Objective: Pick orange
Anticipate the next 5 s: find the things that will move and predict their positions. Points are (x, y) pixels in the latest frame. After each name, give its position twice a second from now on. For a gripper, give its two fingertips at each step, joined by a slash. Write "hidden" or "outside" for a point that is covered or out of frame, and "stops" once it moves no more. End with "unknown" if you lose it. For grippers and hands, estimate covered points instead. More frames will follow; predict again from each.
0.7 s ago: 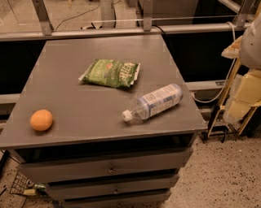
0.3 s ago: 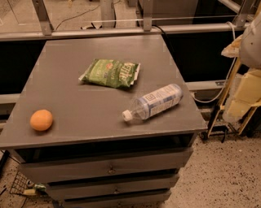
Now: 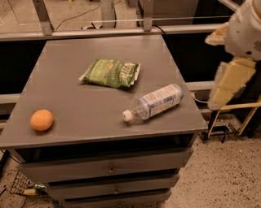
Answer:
robot gripper with yellow fingers: (213, 107)/(206, 41) (174, 98)/(166, 34) (149, 97)/(140, 37) (130, 99)/(122, 46) (112, 102)/(103, 54) (88, 113)/(80, 63) (74, 125)/(67, 73) (60, 135)/(55, 82) (51, 140)/(48, 87) (45, 143)/(43, 92) (43, 144)/(43, 95)

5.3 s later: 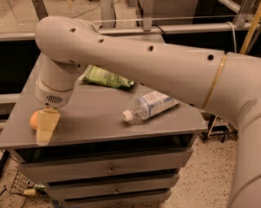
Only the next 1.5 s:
orange: (42, 120) (43, 120) (46, 112) (48, 105)
robot gripper with yellow fingers: (42, 144)/(43, 97) (44, 134)/(44, 107) (47, 124)/(46, 103) (49, 118)/(48, 96)

